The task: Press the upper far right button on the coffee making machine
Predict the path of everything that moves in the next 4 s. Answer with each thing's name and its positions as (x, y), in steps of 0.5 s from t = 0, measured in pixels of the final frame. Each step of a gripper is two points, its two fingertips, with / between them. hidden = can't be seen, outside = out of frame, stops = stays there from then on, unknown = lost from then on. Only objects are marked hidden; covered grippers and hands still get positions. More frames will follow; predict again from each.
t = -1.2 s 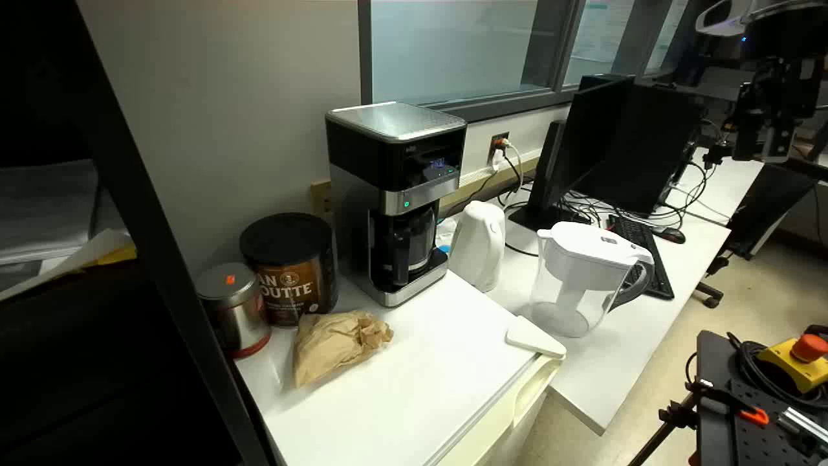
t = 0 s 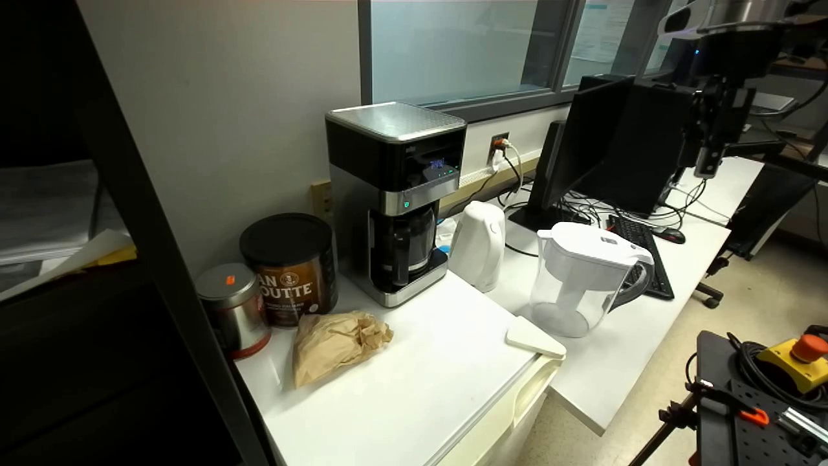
black robot gripper: (709, 176)/(700, 175) (640, 178)/(632, 177) (570, 181)/(565, 179) (514, 181)/(510, 179) (483, 177)/(479, 175) (464, 180)/(460, 177) (471, 190)/(467, 188) (480, 201)/(475, 199) (488, 211)/(483, 208)

